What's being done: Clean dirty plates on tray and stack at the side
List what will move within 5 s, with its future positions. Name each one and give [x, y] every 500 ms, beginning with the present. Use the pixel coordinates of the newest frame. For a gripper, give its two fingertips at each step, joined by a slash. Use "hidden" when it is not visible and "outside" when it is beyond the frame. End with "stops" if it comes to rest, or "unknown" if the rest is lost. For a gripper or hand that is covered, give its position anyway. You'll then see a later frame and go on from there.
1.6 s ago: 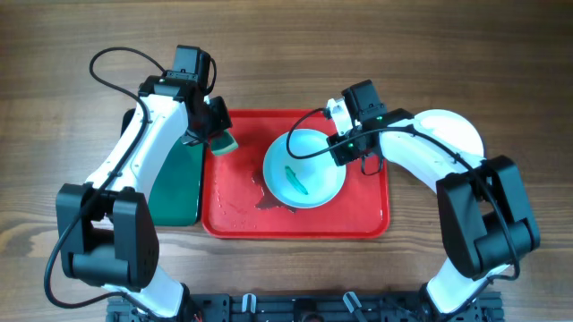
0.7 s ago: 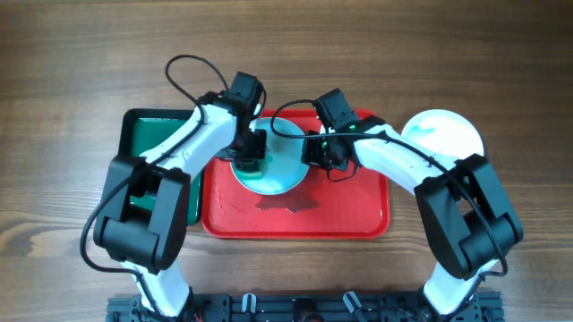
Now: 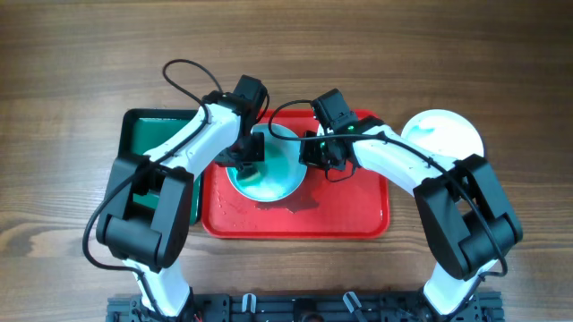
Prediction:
light blue plate: [267, 163] [267, 162] [266, 161] [266, 160] [272, 158] [304, 147] [356, 132] [392, 139] [428, 146] [442, 148] [442, 148]
green sponge: [248, 170] [260, 172] [271, 174] [283, 175] [245, 150] [222, 133] [221, 129] [221, 129] [221, 129] [195, 141] [170, 164]
robot's left gripper: [246, 163]/[246, 163] [250, 153]/[250, 153] [285, 154]/[285, 154] [286, 172]/[286, 172] [232, 151]/[232, 151] [213, 117]/[213, 117] [216, 113]/[216, 113] [216, 113]/[216, 113] [216, 113]/[217, 113] [213, 118]/[213, 118] [158, 151]/[160, 150]
robot's right gripper: [305, 158]/[305, 159] [305, 157]/[306, 157] [306, 157]/[306, 157] [305, 158]/[305, 158] [304, 157]/[304, 157] [357, 145]/[357, 145] [377, 128]/[377, 128] [374, 133]/[374, 133] [465, 144]/[465, 144] [457, 150]/[480, 172] [377, 141]/[414, 148]

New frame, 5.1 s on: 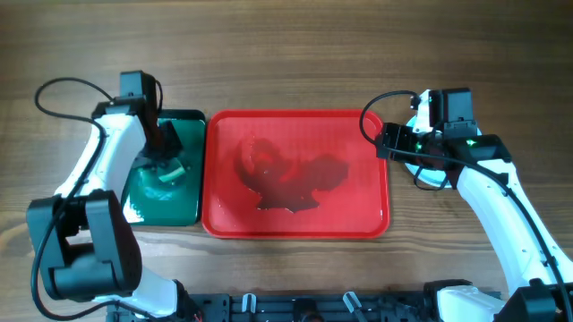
robot's left gripper: [157, 158]/[170, 153] [131, 144]/[173, 126] [130, 144]/[173, 126] [130, 144]/[173, 126] [130, 144]/[173, 126] [130, 144]/[173, 126] [124, 108]/[171, 94] [152, 160]/[200, 160] [155, 168]/[203, 172] stops
robot's right gripper: [377, 141]/[415, 148] [388, 128]/[430, 135] [428, 145]/[485, 146] [423, 137]/[477, 135] [404, 165]/[451, 161] stops

